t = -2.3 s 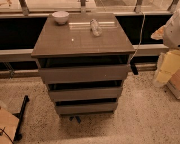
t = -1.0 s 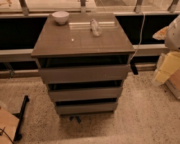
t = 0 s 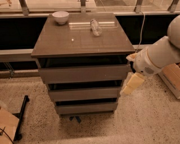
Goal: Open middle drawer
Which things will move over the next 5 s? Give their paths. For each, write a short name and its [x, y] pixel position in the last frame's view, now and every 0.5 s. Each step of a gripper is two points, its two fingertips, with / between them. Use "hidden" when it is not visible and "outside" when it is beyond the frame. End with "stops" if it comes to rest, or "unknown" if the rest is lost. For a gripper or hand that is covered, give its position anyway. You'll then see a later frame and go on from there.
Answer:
robot gripper: [127, 58]/[121, 94] [119, 63]/[115, 98] [116, 66]/[112, 98] [118, 70]/[111, 100] [118, 74]/[111, 101] [117, 77]/[111, 101] [117, 81]/[111, 102] [117, 82]/[110, 101] [117, 83]/[109, 100] [116, 83]/[108, 100] [114, 84]/[106, 99]

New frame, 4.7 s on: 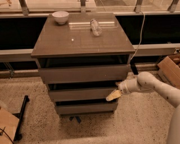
gray wooden drawer: [85, 83] [85, 83] [85, 83] [85, 83] [84, 86] [85, 89] stops
robot gripper: [116, 84]/[107, 100] [113, 84]/[105, 99] [111, 84]/[103, 99] [111, 85]/[104, 97] [109, 88]/[106, 93] [107, 90]/[106, 94] [106, 91]/[105, 93] [106, 91]/[104, 95] [109, 90]/[104, 101] [111, 90]/[103, 105] [111, 91]/[103, 104]

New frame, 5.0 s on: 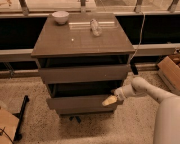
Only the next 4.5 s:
gray wooden drawer: [85, 90] [85, 92] [85, 94] [85, 96] [85, 99] [85, 100] [85, 103] [86, 103] [86, 105] [86, 108]
robot gripper: [111, 91]/[103, 104] [110, 94]/[105, 103] [108, 97]/[106, 103] [108, 98]/[107, 104] [109, 103]/[107, 107] [113, 103]/[108, 113] [118, 106]/[109, 117] [118, 107]/[109, 118] [118, 109]/[110, 122] [116, 114]/[112, 122]

